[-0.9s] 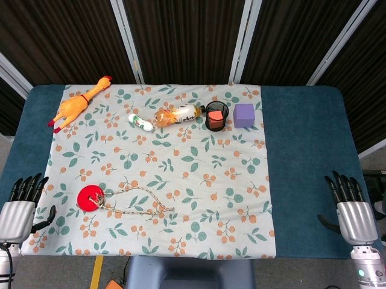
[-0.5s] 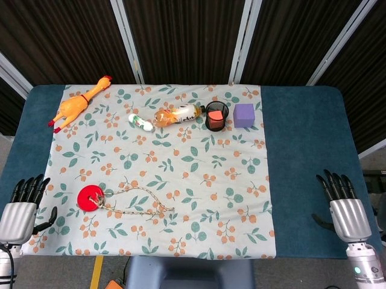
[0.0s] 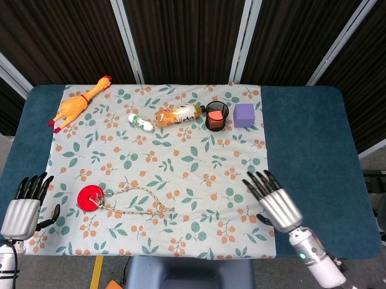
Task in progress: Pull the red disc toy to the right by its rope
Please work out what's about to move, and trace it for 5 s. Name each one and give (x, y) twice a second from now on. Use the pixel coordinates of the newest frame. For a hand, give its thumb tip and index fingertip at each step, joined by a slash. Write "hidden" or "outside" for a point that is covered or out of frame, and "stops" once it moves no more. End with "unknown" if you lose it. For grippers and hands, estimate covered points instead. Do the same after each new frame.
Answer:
red disc toy with rope: (90, 198) (90, 198) (90, 198) (90, 198) (90, 198) (93, 198) (126, 198) (198, 193) (243, 185) stops
left robot hand: (59, 205)/(52, 177) (49, 205)/(43, 176) (40, 206)/(32, 178) (34, 207)/(26, 179) (33, 207)/(24, 180) (33, 208)/(24, 181) (38, 207)/(30, 181) (48, 206)/(42, 179) (54, 206)/(49, 179) (50, 206)/(45, 179) (49, 207)/(43, 180)
right robot hand: (258, 216)/(244, 180) (198, 221)/(174, 191) (188, 224)/(163, 196) (180, 228)/(156, 200) (176, 228)/(154, 202) (176, 218)/(162, 201) (205, 195)/(200, 188) (278, 170)/(275, 162) (310, 166)/(306, 157) (273, 182)/(262, 155) (287, 193)/(279, 151)

